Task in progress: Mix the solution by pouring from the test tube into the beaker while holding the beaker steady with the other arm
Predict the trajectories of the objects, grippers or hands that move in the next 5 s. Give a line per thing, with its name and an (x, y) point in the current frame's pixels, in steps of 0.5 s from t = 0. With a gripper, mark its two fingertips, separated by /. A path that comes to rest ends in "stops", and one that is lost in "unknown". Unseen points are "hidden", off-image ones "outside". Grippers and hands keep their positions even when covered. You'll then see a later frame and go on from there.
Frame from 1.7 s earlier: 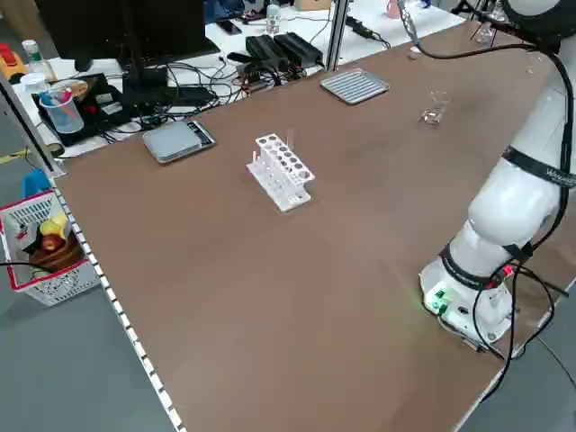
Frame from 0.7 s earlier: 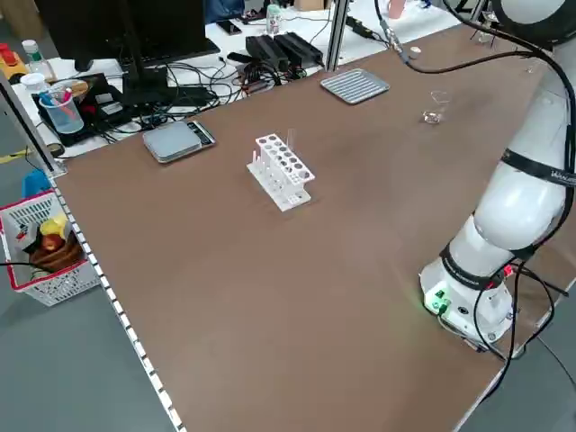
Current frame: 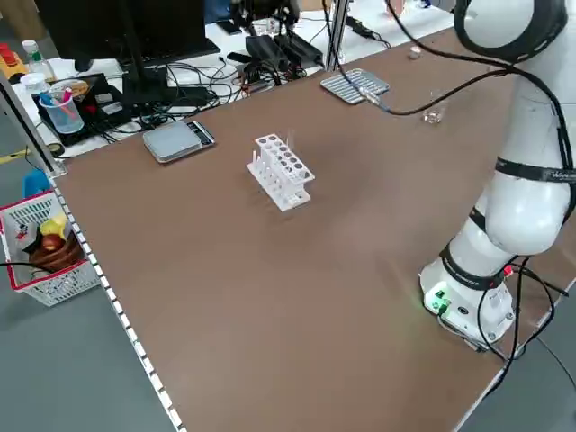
left gripper: (253, 38)/(290, 34) (258, 63)/(286, 74) (264, 89)/(284, 111) (271, 118)/(293, 138) (275, 128)/(297, 146) (279, 132)/(299, 148) (282, 133)/(297, 147) (284, 135)/(295, 145) (287, 138)/(292, 142) (287, 135)/(292, 140) (287, 132)/(292, 137)
right gripper: outside outside outside (453, 39)/(472, 44) (447, 50)/(465, 57) (440, 64)/(458, 73) (433, 79)/(452, 89) (429, 90)/(447, 100) (427, 97)/(445, 109) (426, 99)/(443, 111) (426, 100)/(442, 113)

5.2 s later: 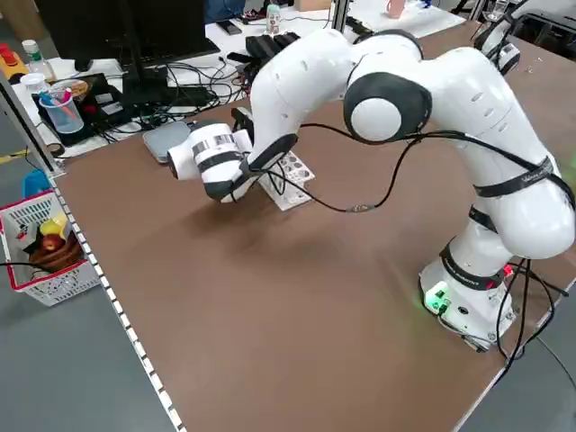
glass test tube: hidden hidden hidden hidden hidden hidden (352, 74) (368, 72) (387, 79) (406, 88) (416, 91)
left gripper: (287, 131)/(292, 136) (288, 115)/(294, 120) (290, 99)/(295, 104) (293, 80)/(298, 85) (309, 72)/(315, 77) (330, 67)/(336, 71) (350, 62)/(356, 66) (370, 61)/(376, 65) (390, 69)/(396, 73) (411, 79)/(417, 82) (421, 83)/(426, 87)

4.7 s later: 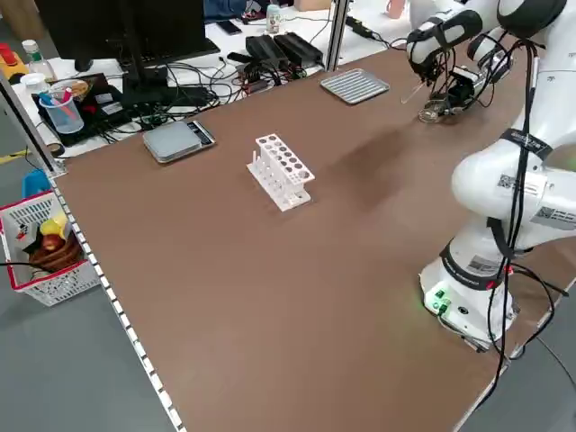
glass test tube: (414, 92) (417, 91) (419, 91) (421, 90) (422, 91) (426, 89) (427, 89) (428, 89) (428, 89) (427, 87) (418, 75)

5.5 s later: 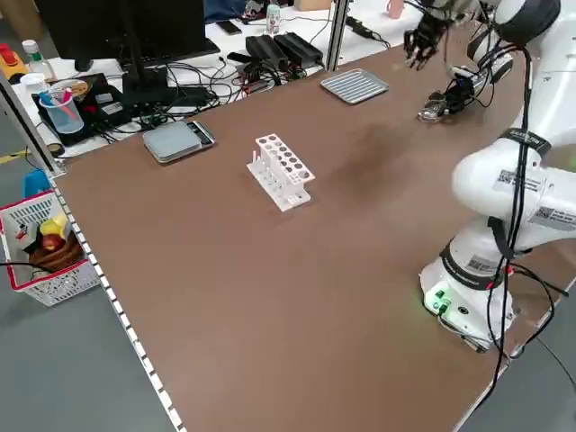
left gripper: (409, 61)/(414, 67) (355, 52)/(360, 58) (301, 43)/(307, 48) (303, 56)/(308, 60) (297, 81)/(302, 85) (290, 106)/(296, 111) (288, 120)/(294, 125) (288, 124)/(293, 129) stops
right gripper: (424, 106)/(436, 115) (424, 106)/(436, 115) (424, 106)/(436, 115) (423, 104)/(438, 116) (423, 103)/(439, 116) (423, 101)/(441, 115) (425, 96)/(443, 107) (427, 81)/(445, 90) (429, 64)/(446, 70) (432, 48)/(448, 52) (435, 34)/(450, 38)

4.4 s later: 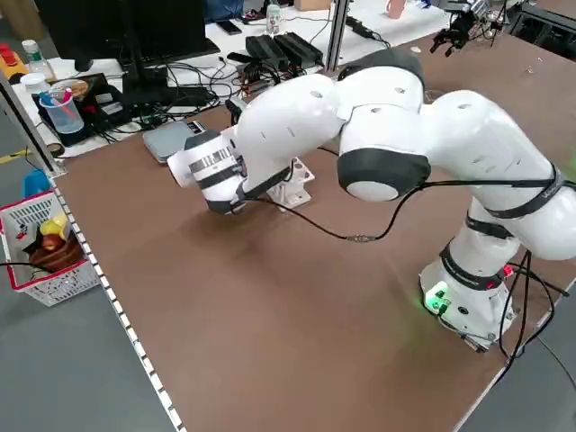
left gripper: (288, 127)/(293, 131) (288, 127)/(293, 131) (287, 127)/(293, 131) (287, 127)/(292, 131) (287, 126)/(292, 130) (286, 124)/(292, 129) (287, 128)/(292, 133) (287, 134)/(292, 138) (287, 138)/(292, 142) (287, 141)/(292, 146) (286, 143)/(293, 149)
right gripper: (431, 50)/(447, 55) (434, 37)/(449, 41) (438, 23)/(451, 27) (440, 13)/(453, 15) outside outside outside outside outside outside outside

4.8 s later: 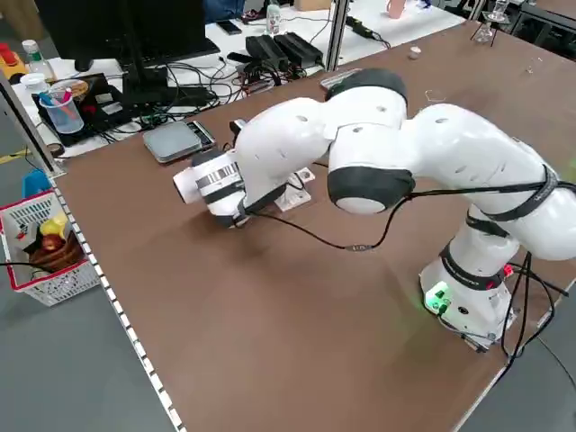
left gripper: (287, 143)/(292, 148) (285, 143)/(295, 152) (282, 144)/(297, 157) (278, 142)/(297, 158) (269, 130)/(289, 147) (269, 104)/(295, 117) (268, 78)/(301, 87) (272, 47)/(306, 57) (276, 20)/(309, 32) outside outside

